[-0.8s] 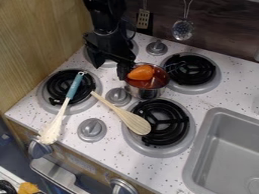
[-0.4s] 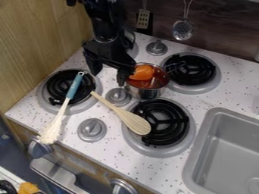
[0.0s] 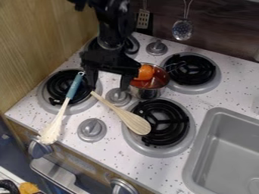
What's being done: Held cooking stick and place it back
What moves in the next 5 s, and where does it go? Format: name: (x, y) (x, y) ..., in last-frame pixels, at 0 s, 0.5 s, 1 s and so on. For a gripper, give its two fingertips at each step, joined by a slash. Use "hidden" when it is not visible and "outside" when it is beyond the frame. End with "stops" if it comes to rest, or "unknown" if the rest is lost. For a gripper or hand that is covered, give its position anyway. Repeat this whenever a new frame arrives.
wooden spoon: (125, 115) (125, 115) (125, 115) (125, 115) (125, 115) (125, 115) (125, 115) (124, 120) (125, 106) (133, 69) (137, 50)
black gripper: (92, 88)/(123, 91) (93, 99)/(120, 93) (94, 106)/(119, 95) (94, 107)/(118, 94) (94, 115)/(116, 101) (92, 117)/(113, 103) (101, 110)/(113, 102) (104, 111)/(111, 106) (104, 96)/(112, 90) (108, 62)/(115, 56) (110, 49)/(113, 41)

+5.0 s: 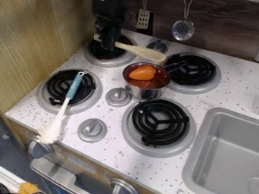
wooden spoon: (137, 50) (135, 61) (134, 71) (133, 82) (130, 92) (128, 102) (126, 108) (124, 105) stops
black gripper: (110, 49)/(113, 41) (108, 57)/(113, 50) (107, 65)/(113, 58) (105, 73)/(113, 66) (104, 83)/(111, 77) (103, 95)/(110, 88) (103, 101)/(109, 94) (101, 98)/(108, 91) (99, 106)/(114, 93) (102, 81)/(124, 70) (104, 66)/(130, 57)

